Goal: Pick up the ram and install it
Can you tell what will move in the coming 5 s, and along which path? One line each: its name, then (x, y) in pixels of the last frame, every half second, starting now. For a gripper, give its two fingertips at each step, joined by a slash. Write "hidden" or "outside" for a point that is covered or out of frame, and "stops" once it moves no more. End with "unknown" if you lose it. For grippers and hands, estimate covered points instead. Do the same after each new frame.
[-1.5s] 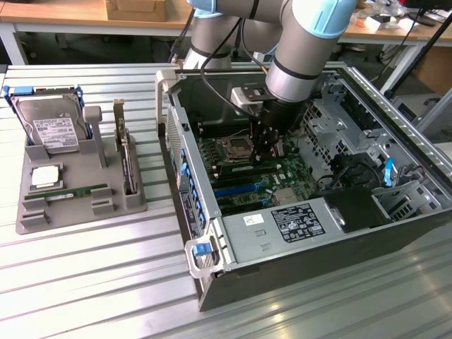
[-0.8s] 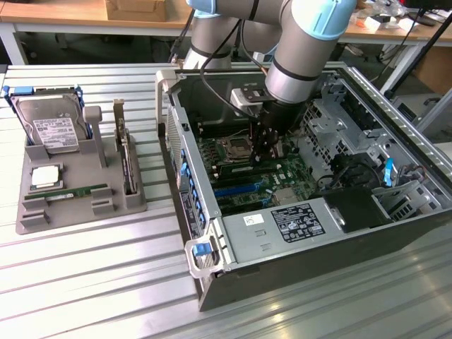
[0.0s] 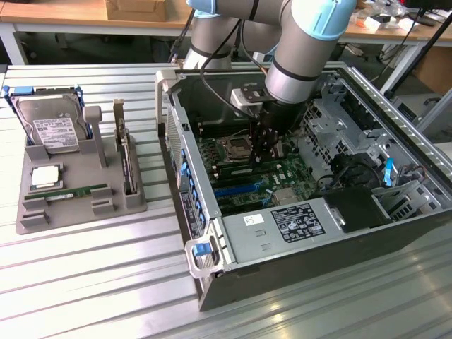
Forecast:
gripper: (253, 163)/(254, 164) (254, 158)/(256, 162) (259, 158)/(259, 158) (276, 156)/(276, 156) (290, 153)/(290, 153) (296, 146)/(296, 146) (296, 146)/(296, 146) (291, 147)/(292, 148) (282, 155)/(282, 155) (278, 160)/(278, 160) (276, 161)/(276, 161)

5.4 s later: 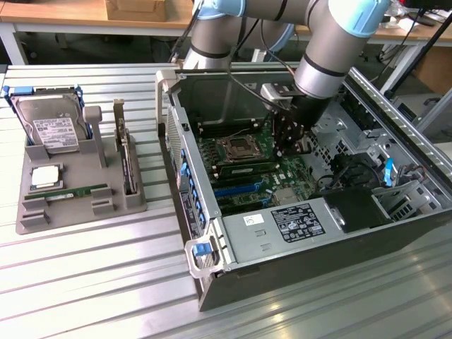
gripper: (274, 159)/(274, 159) (262, 161)/(262, 161) (241, 164)/(241, 164) (231, 168)/(231, 168) (234, 164)/(234, 164) (258, 161)/(258, 161) (276, 159)/(276, 159) (293, 157)/(293, 157) (298, 147)/(298, 147) (301, 142)/(301, 142) (301, 142)/(301, 142)

